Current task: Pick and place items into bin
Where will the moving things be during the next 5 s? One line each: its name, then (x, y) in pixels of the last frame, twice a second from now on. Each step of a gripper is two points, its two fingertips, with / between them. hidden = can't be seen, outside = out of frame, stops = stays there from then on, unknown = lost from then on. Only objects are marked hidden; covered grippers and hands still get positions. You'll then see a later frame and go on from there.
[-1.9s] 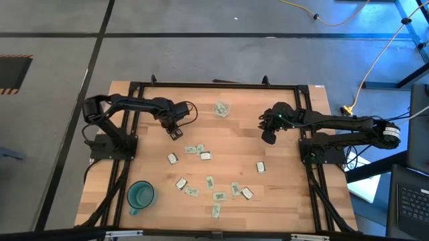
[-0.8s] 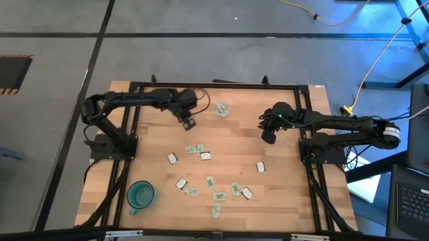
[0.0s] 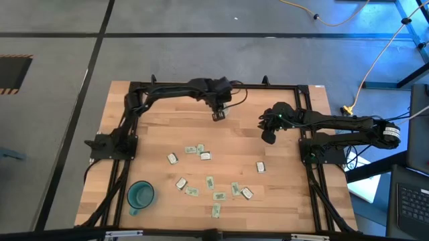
robot's left gripper: (221, 107)/(221, 107) (218, 103)/(219, 105) (213, 103)/(213, 106) (194, 111)/(195, 114) (190, 107)/(191, 110) stops
robot's right gripper: (258, 127)/(259, 124) (258, 127)/(259, 124) (256, 134)/(257, 130) (260, 154)/(260, 153) (261, 162)/(262, 159) (257, 163)/(259, 157) (259, 169)/(261, 162) (264, 170)/(267, 165) (266, 172)/(269, 168) (267, 169)/(267, 168) (258, 166)/(258, 166)

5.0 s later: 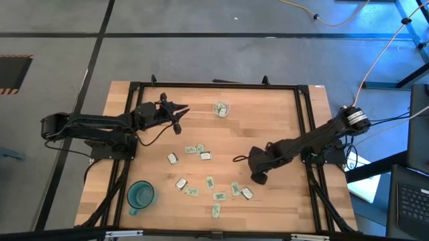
robot's left gripper: (188, 106)/(190, 109) (188, 106)/(190, 109) (188, 106)/(190, 109) (188, 106)/(190, 109) (188, 106)/(190, 109) (188, 106)/(190, 109) (188, 106)/(190, 109) (188, 107)/(189, 110) (188, 108)/(189, 110) (192, 121)/(192, 125) (196, 138)/(196, 143)
robot's right gripper: (258, 166)/(258, 166) (249, 162)/(250, 161) (256, 173)/(258, 167) (258, 176)/(259, 171) (259, 174)/(260, 172) (245, 148)/(245, 148) (228, 111)/(228, 110) (226, 107)/(226, 107) (224, 108)/(225, 105) (234, 117)/(235, 112) (243, 125)/(244, 120)

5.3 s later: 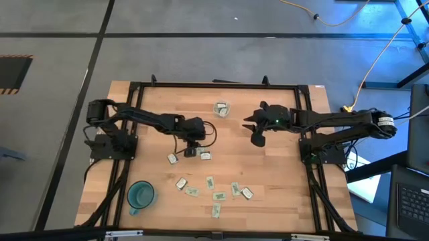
pale green packet: (200, 149) (200, 149) (202, 145) (210, 131) (222, 108) stops
robot's left gripper: (201, 140)/(201, 145) (199, 144)/(198, 147) (198, 145)/(198, 145) (214, 123)/(214, 123) (220, 101)/(220, 101) (219, 102)/(219, 103) (217, 112)/(217, 115) (214, 147)/(211, 151) (211, 154)/(210, 157) (210, 153)/(210, 154) (223, 113)/(223, 113)

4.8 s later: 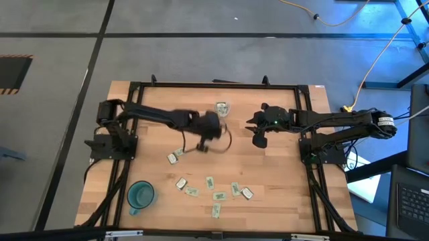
pale green packet: (180, 151) (180, 151) (180, 151) (180, 151) hidden hidden hidden hidden hidden (221, 110) (223, 108)
robot's left gripper: (217, 134)/(217, 134) (221, 104)/(221, 104) (221, 107)/(221, 108) (213, 107)/(213, 111) (187, 137)/(187, 141) (185, 147)/(185, 150) (184, 148)/(184, 151) (184, 151)/(185, 152) (198, 144)/(198, 144) (218, 116)/(218, 116) (225, 106)/(225, 106)

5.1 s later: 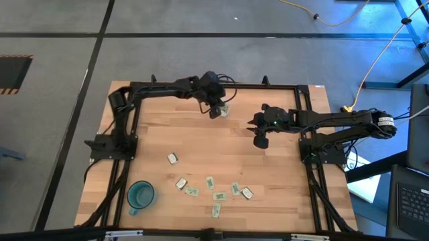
white packet with dark edge: (172, 159) (172, 159) (172, 159) (172, 159) hidden hidden hidden hidden hidden hidden (221, 107)
robot's left gripper: (224, 105)/(224, 105) (222, 103)/(222, 105) (211, 115)/(210, 118) (189, 137)/(189, 141) (178, 151)/(179, 155) (176, 156)/(176, 160) (174, 157)/(174, 159) (183, 157)/(183, 157) (215, 119)/(215, 120) (225, 106)/(225, 106) (225, 103)/(225, 107)

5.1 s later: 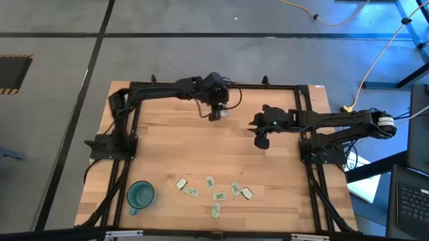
white packet with dark edge: (247, 193) hidden hidden hidden hidden hidden hidden hidden hidden hidden (221, 110)
robot's left gripper: (227, 105)/(226, 109) (213, 114)/(213, 119) (204, 121)/(204, 126) (203, 121)/(204, 126) (203, 122)/(204, 126) (203, 122)/(203, 126) (202, 123)/(202, 128) stops
robot's right gripper: (248, 130)/(249, 125) (247, 150)/(247, 144) (248, 181)/(248, 175) (249, 198)/(250, 193) (251, 196)/(251, 194) (247, 182)/(247, 181) (231, 135)/(231, 134) (223, 107)/(223, 105) (222, 111)/(222, 110) (224, 110)/(224, 106) (232, 143)/(231, 137)

